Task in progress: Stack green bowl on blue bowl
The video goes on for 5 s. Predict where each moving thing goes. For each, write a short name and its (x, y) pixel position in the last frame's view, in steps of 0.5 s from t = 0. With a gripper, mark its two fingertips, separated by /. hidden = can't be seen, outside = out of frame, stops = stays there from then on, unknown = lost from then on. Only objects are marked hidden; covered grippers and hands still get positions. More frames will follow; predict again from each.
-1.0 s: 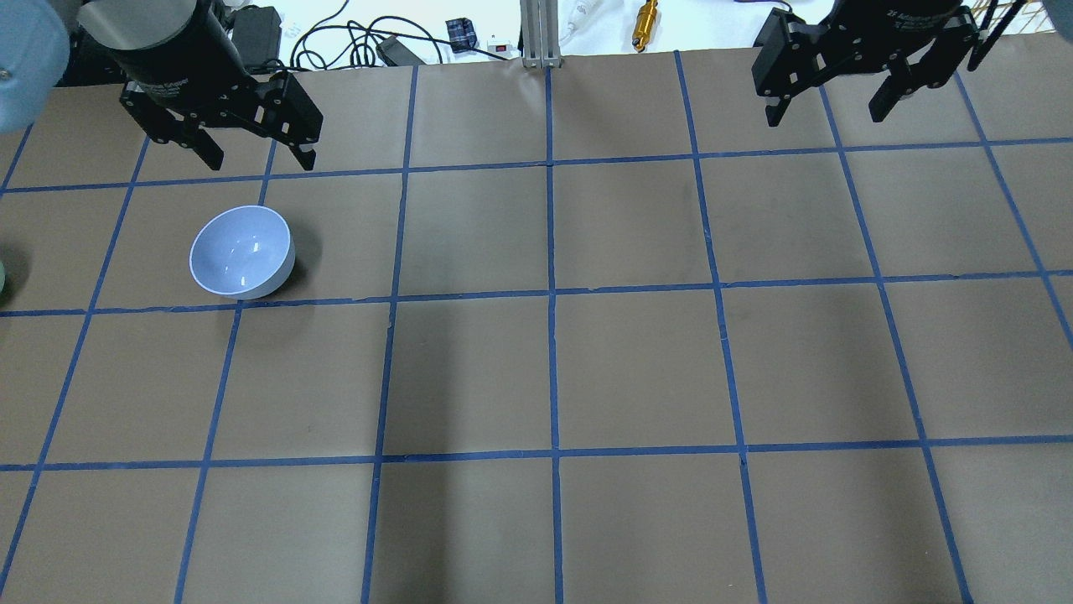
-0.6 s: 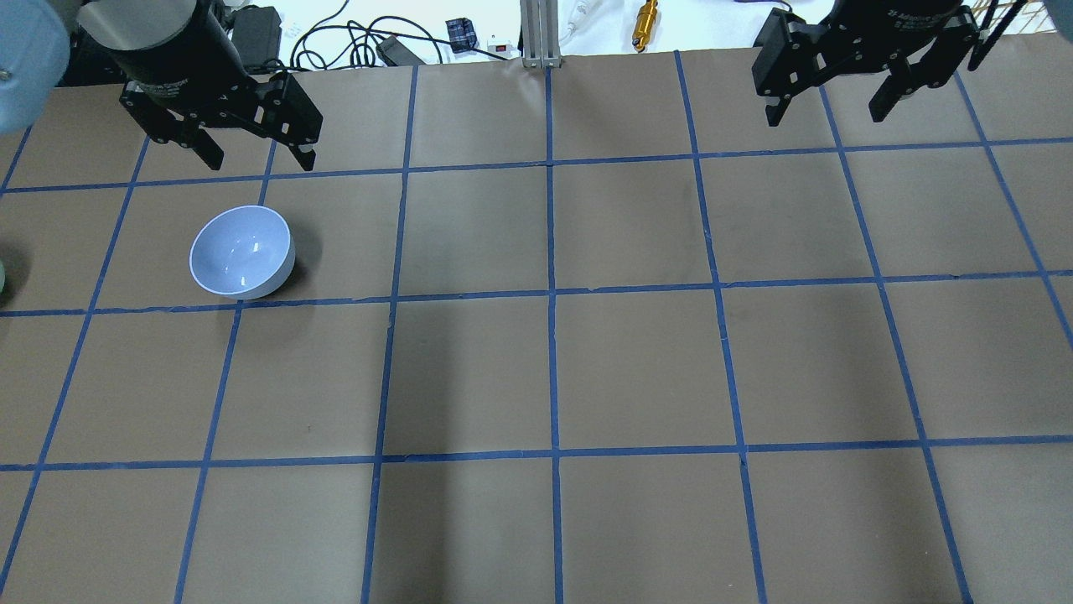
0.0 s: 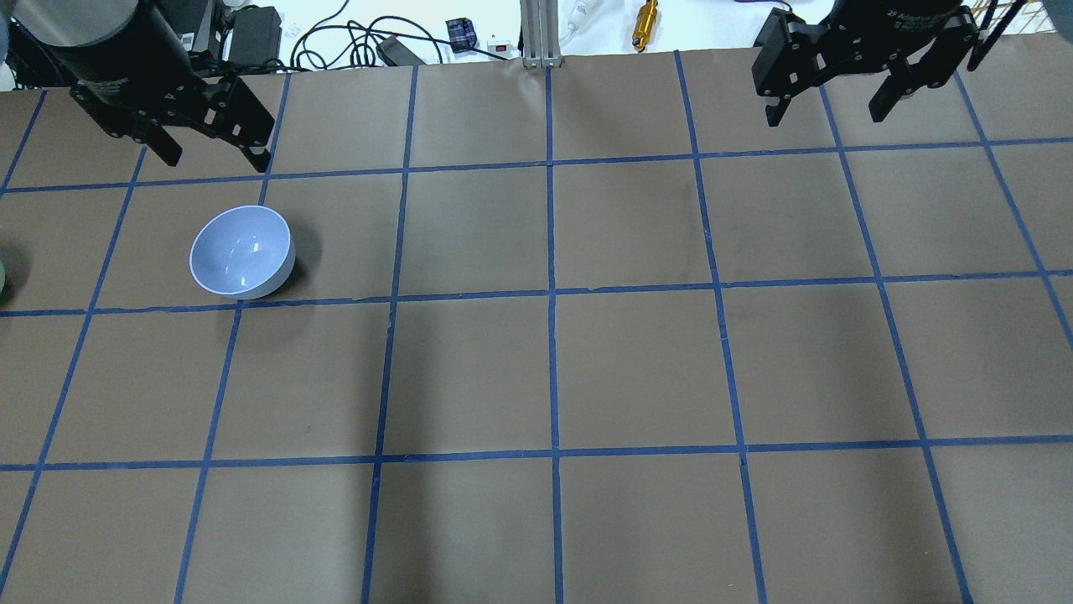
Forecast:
green bowl: (0, 277) (0, 277) (0, 277) (0, 277) (0, 277) (0, 277) hidden hidden hidden (116, 173) (188, 193)
robot's left gripper: (184, 160)/(266, 165) (34, 188)/(95, 212) outside outside outside outside outside outside outside (81, 217)/(80, 221) (185, 241)/(184, 244)

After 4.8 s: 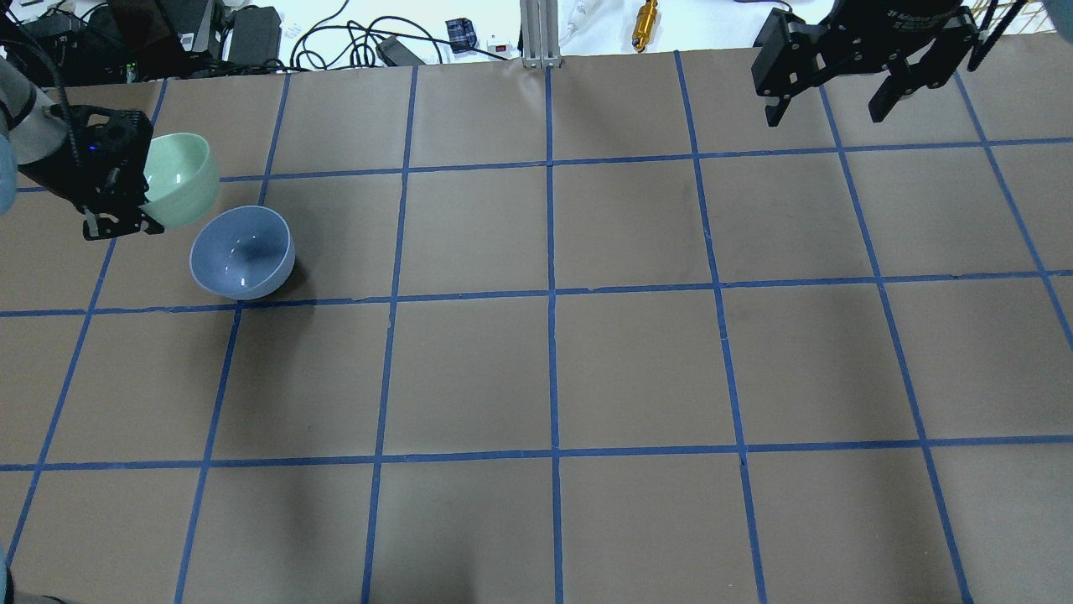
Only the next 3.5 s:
green bowl: (176, 181) (212, 216) (244, 248) (234, 248) stops
robot's left gripper: (158, 227)/(157, 230) (211, 271)/(211, 274) (216, 272)/(215, 283) (166, 202)/(160, 257) (90, 159)/(116, 209) (142, 168)/(213, 189) (253, 186)/(338, 188) (260, 181)/(347, 179)

